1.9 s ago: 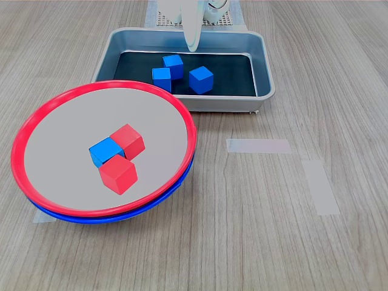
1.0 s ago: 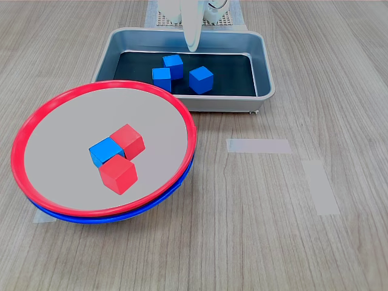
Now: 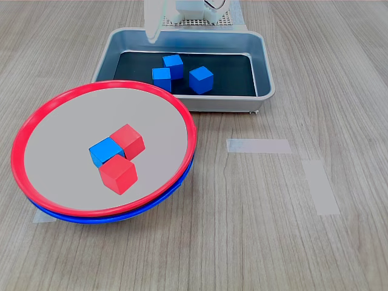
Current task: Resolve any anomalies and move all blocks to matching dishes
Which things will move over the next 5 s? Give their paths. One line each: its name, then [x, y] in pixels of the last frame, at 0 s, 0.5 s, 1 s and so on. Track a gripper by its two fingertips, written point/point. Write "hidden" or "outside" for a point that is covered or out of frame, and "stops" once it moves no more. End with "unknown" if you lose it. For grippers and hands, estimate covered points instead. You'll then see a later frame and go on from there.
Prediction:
red-rimmed dish: [104, 149] [101, 147] [98, 144] [113, 136] [158, 119] [202, 102] [250, 138] [289, 165] stops
red cube: [127, 142] [125, 137] [123, 133] [135, 126] [174, 111] [213, 97] [252, 132] [284, 160] [284, 160] [285, 160] [292, 160]
red cube: [118, 175] [117, 172] [115, 169] [132, 162] [181, 148] [230, 135] [274, 163] [310, 184] stops
blue cube: [107, 154] [104, 150] [102, 147] [114, 142] [156, 133] [198, 124] [244, 156] [281, 182] stops
white robot gripper: [151, 41]/[153, 42] [141, 59]/[141, 61] [131, 76]/[130, 80] [134, 74]/[133, 79] [155, 53]/[155, 58] [176, 32]/[176, 36] [206, 80]/[213, 84] [233, 119]/[248, 122] [218, 96]/[235, 101] [240, 104]/[266, 113] [271, 153]/[290, 180]

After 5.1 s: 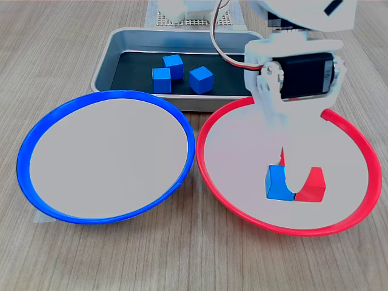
red cube: [293, 160] [303, 159] stops
blue cube: [281, 182] [280, 184] [274, 169] [236, 84] [116, 133] [113, 177] [113, 177] [113, 177] [113, 179] [111, 183] [110, 187]
blue cube: [201, 80] [201, 80] [201, 80] [201, 80] [201, 80] [201, 80] [201, 80] [200, 79] [179, 96] [130, 139] [109, 157]
white robot gripper: [278, 162]/[295, 193] [280, 171]/[281, 203] [275, 161]/[270, 189] [231, 85]/[228, 104] [111, 121]/[105, 137] [123, 42]/[135, 49] [182, 59]/[206, 69] [191, 71]/[214, 84] [169, 84]/[184, 97] [120, 107]/[131, 123] [112, 69]/[130, 82]

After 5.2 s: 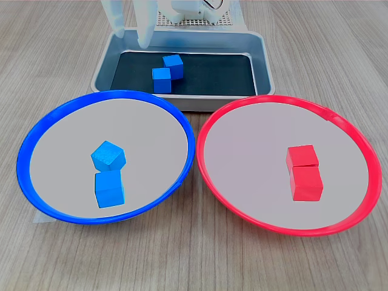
blue cube: [109, 157] [109, 157] [109, 157] [109, 157] [105, 157] [101, 158] stops
blue cube: [162, 81] [166, 81] [167, 80] [168, 57] [152, 95] [127, 165] [125, 166] [124, 166] stops
blue cube: [173, 67] [173, 67] [173, 67] [173, 67] hidden hidden hidden hidden [171, 73] [159, 101] [147, 129]
white robot gripper: [120, 38]/[144, 48] [141, 63]/[170, 69] [154, 83]/[181, 86] [157, 65]/[180, 72] [145, 81]/[175, 93] [128, 117]/[167, 134] [139, 100]/[177, 111] [150, 83]/[187, 88] [156, 73]/[192, 74] [141, 91]/[176, 99] [125, 110]/[160, 124]

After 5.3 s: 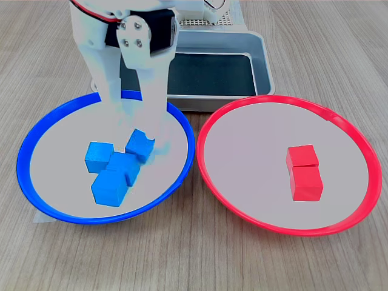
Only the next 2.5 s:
white robot gripper: [116, 121]/[151, 139] [176, 54]/[189, 61] [196, 36]/[199, 39] [186, 46]/[188, 48] [182, 49]/[184, 51] [183, 50]/[185, 51]

